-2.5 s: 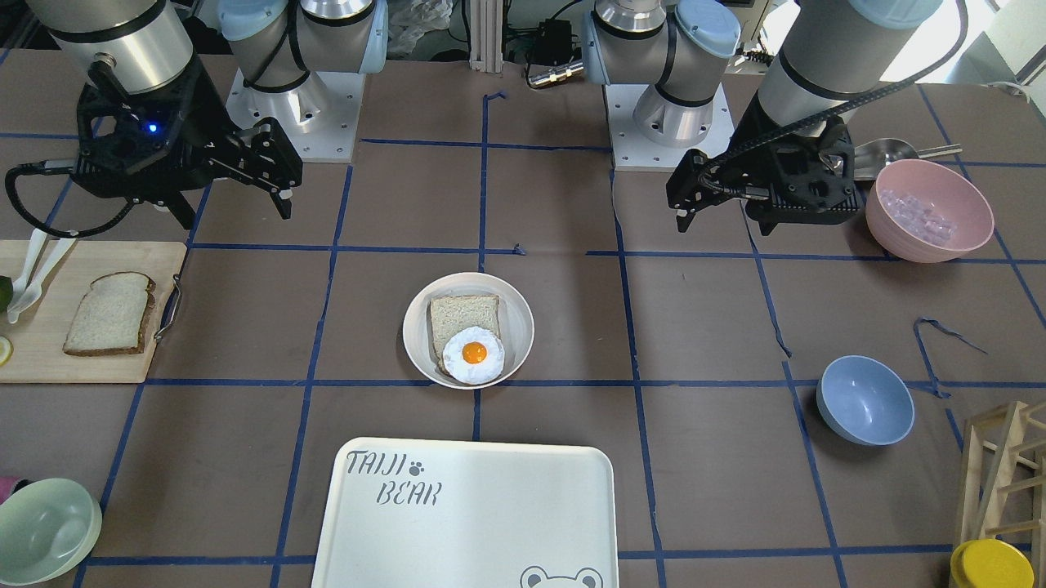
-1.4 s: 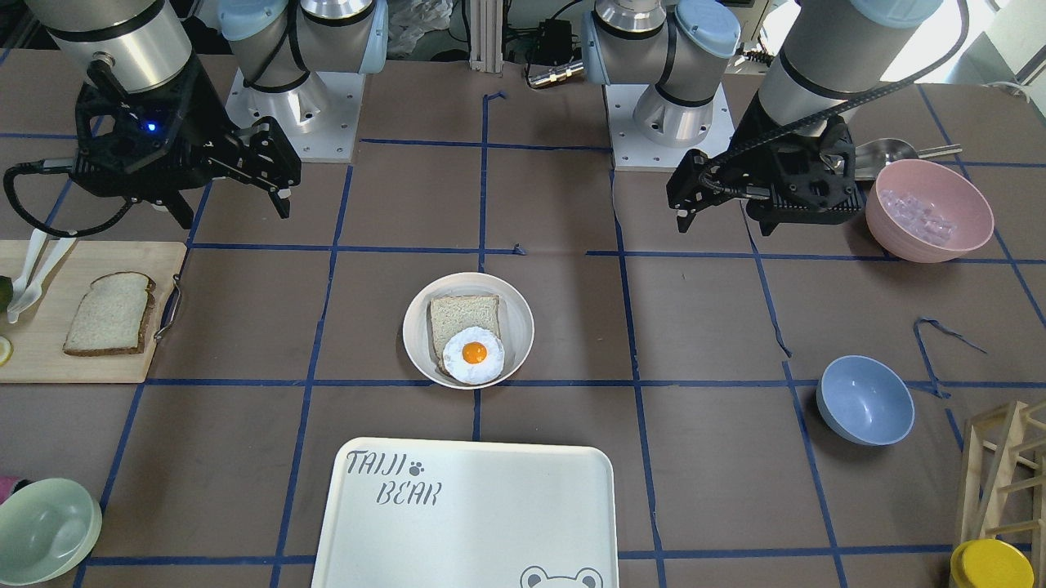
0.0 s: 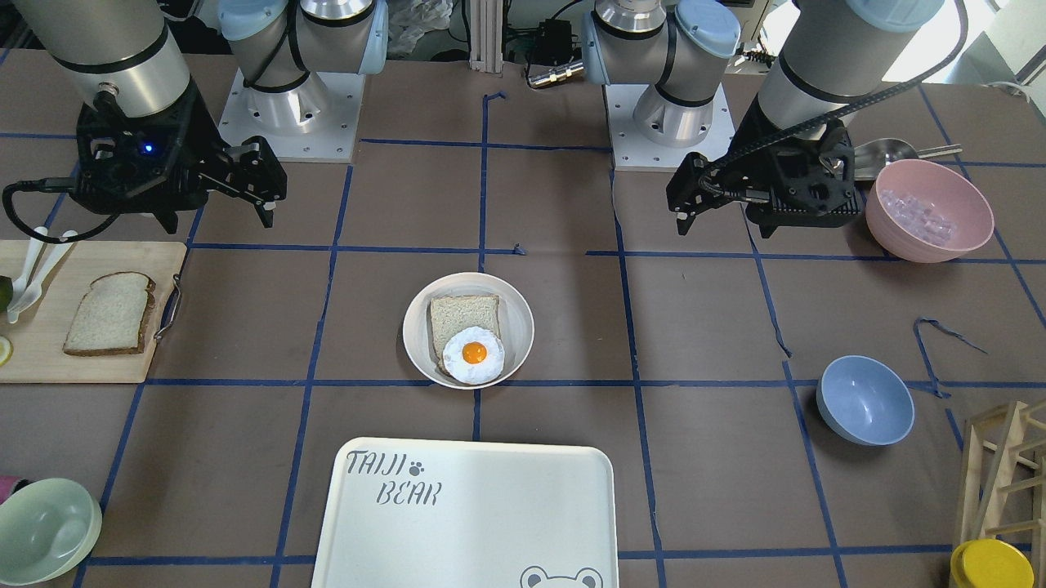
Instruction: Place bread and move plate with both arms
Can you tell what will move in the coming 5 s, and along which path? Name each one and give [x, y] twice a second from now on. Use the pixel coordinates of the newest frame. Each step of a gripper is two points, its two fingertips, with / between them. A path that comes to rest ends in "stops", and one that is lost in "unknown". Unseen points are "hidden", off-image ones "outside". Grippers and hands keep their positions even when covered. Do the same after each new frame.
plain bread slice: [110, 314] [110, 314] [110, 314] [110, 314] [110, 314] [110, 314] [110, 314] [108, 315] [100, 318] [123, 317] [169, 311]
robot's left gripper: [758, 232]/[683, 229] [757, 235]/[682, 233] [752, 244]/[678, 242] [719, 277]/[648, 273] [694, 299]/[627, 294] [724, 272]/[655, 270] [741, 253]/[670, 252] [744, 249]/[672, 248] [751, 247]/[678, 248] stops
robot's right gripper: [267, 221]/[180, 226] [264, 223]/[177, 228] [214, 249]/[136, 251] [169, 292]/[106, 287] [164, 301]/[130, 298] [156, 310]/[129, 307] [156, 311]/[133, 309] [151, 310]/[141, 309] [134, 305]/[130, 304] [128, 295]/[123, 294] [154, 278]/[149, 277]

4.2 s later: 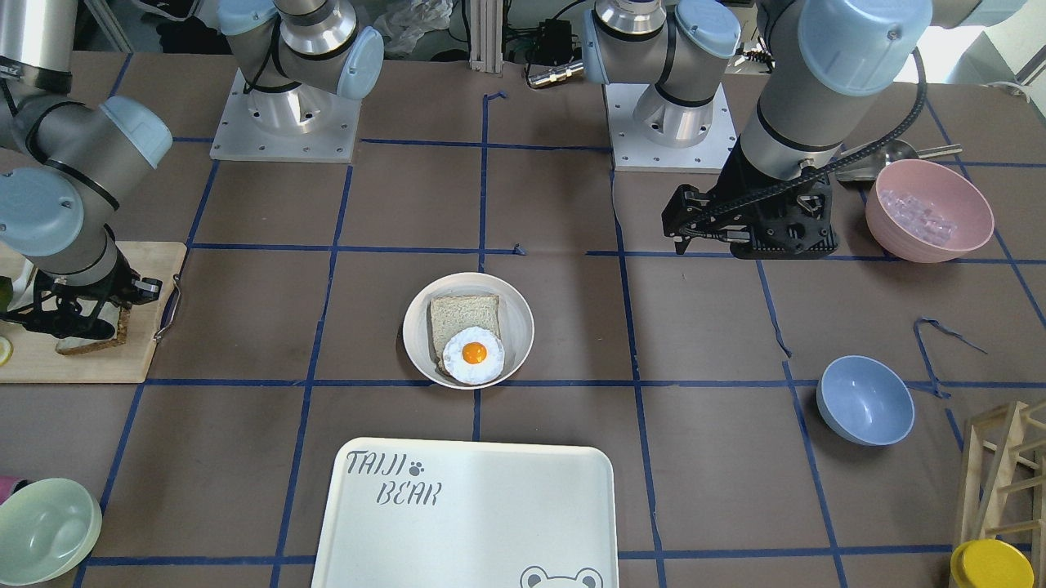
plain bread slice: [96, 320] [143, 314] [191, 309] [297, 319] [403, 330] [457, 335] stops
robot's left gripper: [753, 247]/[681, 248] [754, 247]/[682, 248] [755, 247]/[682, 248] [755, 247]/[682, 248] [761, 246]/[688, 248] [761, 247]/[688, 249] [760, 250]/[687, 251] [763, 247]/[690, 250] [745, 267]/[675, 272] [644, 308]/[584, 311] [581, 323]/[535, 322]
robot's right gripper: [129, 302]/[124, 301] [128, 285]/[124, 284] [227, 276]/[222, 275] [402, 278]/[398, 277] [472, 302]/[468, 302] [481, 311]/[477, 311] [482, 311]/[478, 311] [496, 315]/[458, 312] [453, 326]/[385, 325] [375, 255]/[296, 263] [307, 191]/[217, 198]

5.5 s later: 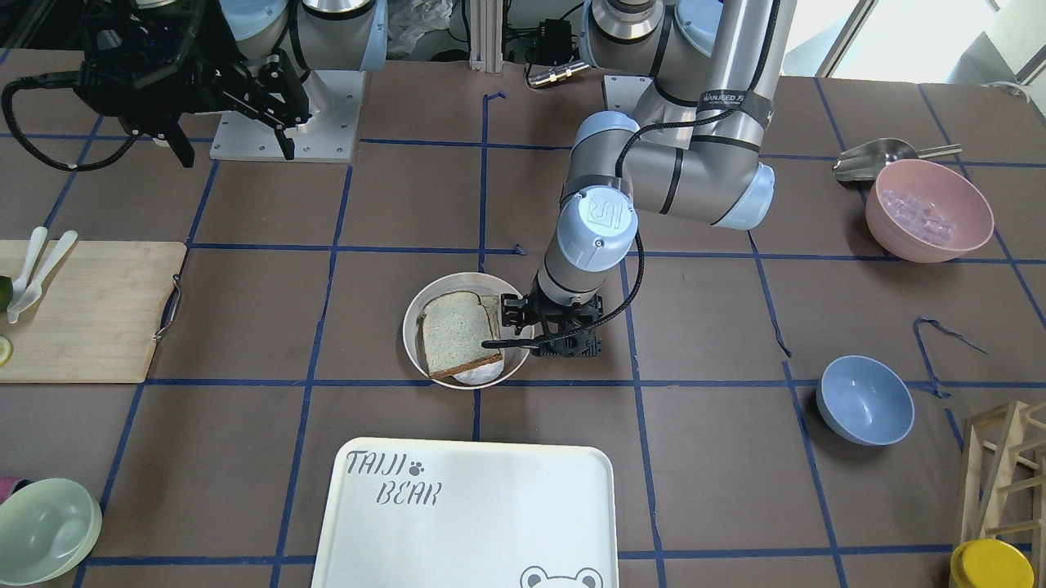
plain bread slice: [459, 335] [457, 337] [454, 340] [453, 360] [453, 399] [453, 437] [442, 492] [433, 529] [430, 542] stops
round white plate: [467, 330] [466, 332] [465, 334] [465, 351] [467, 386] [468, 421] [462, 476] [454, 514] [448, 528] stops
egg-topped bread slice: [464, 330] [463, 332] [462, 334] [462, 351] [463, 385] [465, 419] [458, 474] [448, 512] [441, 524] stops
fried egg: [474, 354] [473, 357] [473, 360] [473, 379] [476, 417] [478, 456] [468, 513] [459, 550] [456, 560] stops
robot's left gripper: [560, 329]/[520, 328] [551, 331]/[516, 331] [527, 329]/[524, 329] [528, 328]/[525, 328] [532, 327]/[529, 327] [546, 381]/[543, 381] [541, 472]/[538, 472] [532, 519]/[528, 519] [543, 531]/[518, 529] [606, 498]/[540, 495] [680, 373]/[602, 371]
robot's right gripper: [288, 156]/[197, 163] [288, 169]/[195, 177] [291, 168]/[198, 178] [304, 164]/[213, 179] [310, 169]/[220, 185] [310, 172]/[221, 188] [309, 173]/[220, 189] [307, 176]/[216, 191] stops

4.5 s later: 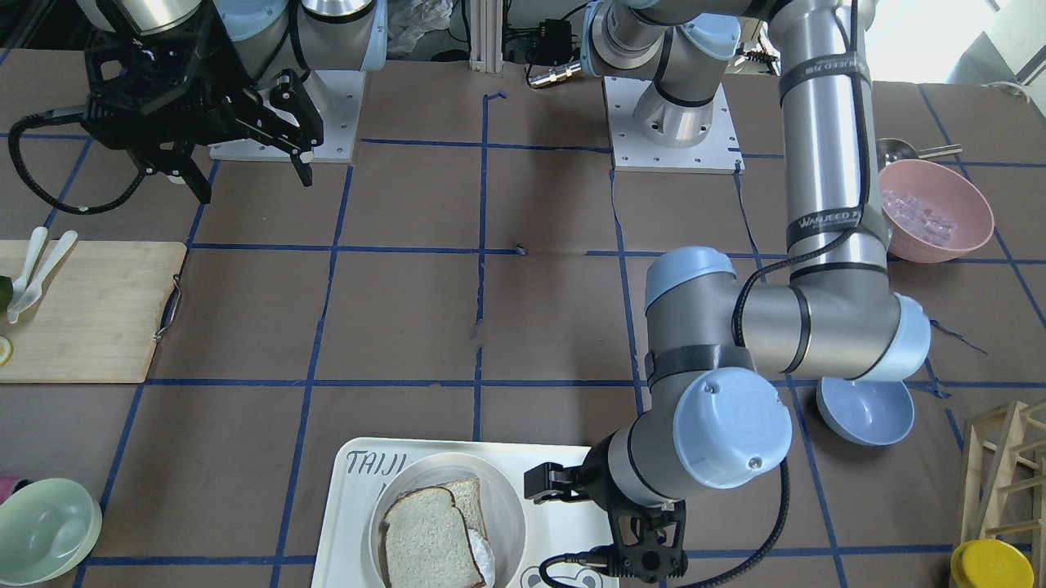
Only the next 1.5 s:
robot's left gripper: [606, 498]/[540, 495] [680, 373]/[602, 371] [714, 277]/[637, 277] [719, 221]/[643, 222]

